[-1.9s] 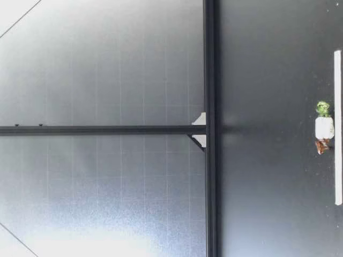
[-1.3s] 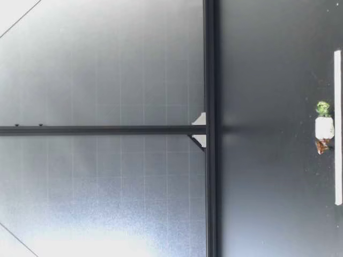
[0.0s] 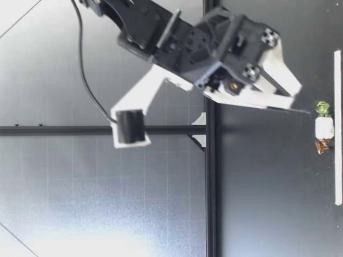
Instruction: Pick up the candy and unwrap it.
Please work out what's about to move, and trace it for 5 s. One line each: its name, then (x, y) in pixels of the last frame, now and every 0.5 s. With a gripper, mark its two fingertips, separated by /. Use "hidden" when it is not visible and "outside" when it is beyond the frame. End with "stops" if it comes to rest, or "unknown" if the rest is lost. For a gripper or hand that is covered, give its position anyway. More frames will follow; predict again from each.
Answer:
wrapped candy: (324, 128) (324, 128) (290, 131) (256, 133) (185, 135) (147, 150) (134, 155) (130, 152) (132, 145) (153, 131) (161, 123)
robot's left gripper: outside outside outside outside outside (124, 201)/(136, 216) (124, 186)/(136, 199) (128, 185)/(134, 190) (121, 182)/(121, 182) (131, 186)/(131, 187) (132, 193)/(132, 193)
robot's right gripper: (296, 108)/(269, 106) (312, 105)/(288, 104) (315, 104)/(302, 103) (260, 105)/(260, 105) (168, 109)/(168, 109) (134, 124)/(134, 124) (124, 128)/(124, 128) (119, 125)/(119, 125) (130, 118)/(130, 118) (130, 98)/(130, 98) (139, 87)/(139, 87)

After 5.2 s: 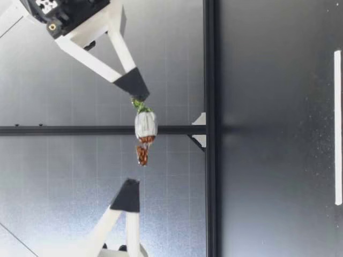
wrapped candy: (145, 127) (140, 138) (135, 144) (125, 145) (115, 144) (110, 145) (109, 148) (110, 149) (109, 151) (119, 154) (117, 152)
robot's left gripper: (133, 193)/(133, 194) (133, 186)/(143, 196) (126, 179)/(135, 189) (133, 184)/(133, 184) (117, 191)/(117, 191) (114, 190)/(114, 190) (104, 193)/(104, 193) (107, 178)/(107, 178) (104, 193)/(104, 193) (112, 196)/(112, 196) (108, 193)/(108, 193)
robot's right gripper: (125, 92)/(125, 92) (116, 100)/(116, 100) (117, 112)/(117, 112) (115, 113)/(116, 113) (108, 100)/(108, 100) (96, 102)/(96, 102) (96, 100)/(97, 100) (97, 119)/(97, 119) (100, 110)/(104, 109) (56, 124)/(81, 121) (74, 148)/(101, 140)

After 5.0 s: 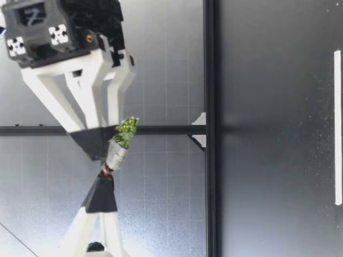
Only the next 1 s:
wrapped candy: (117, 152) (128, 156) (132, 157)
robot's left gripper: (108, 193)/(108, 193) (108, 193)/(108, 193) (119, 197)/(119, 197)
robot's right gripper: (74, 148)/(101, 140) (92, 146)/(97, 145) (98, 144)/(98, 144)

